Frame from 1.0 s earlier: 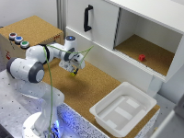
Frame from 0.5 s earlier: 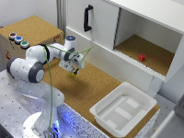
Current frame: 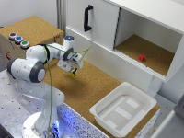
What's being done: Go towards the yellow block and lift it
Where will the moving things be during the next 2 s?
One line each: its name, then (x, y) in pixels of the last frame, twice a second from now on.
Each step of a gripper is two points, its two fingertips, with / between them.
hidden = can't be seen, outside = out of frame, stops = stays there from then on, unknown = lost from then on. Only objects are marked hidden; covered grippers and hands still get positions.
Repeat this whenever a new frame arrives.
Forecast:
robot gripper: (68, 71)/(74, 74) (69, 72)/(74, 75) (70, 73)/(75, 76) (72, 74)/(76, 76) (72, 73)/(76, 75)

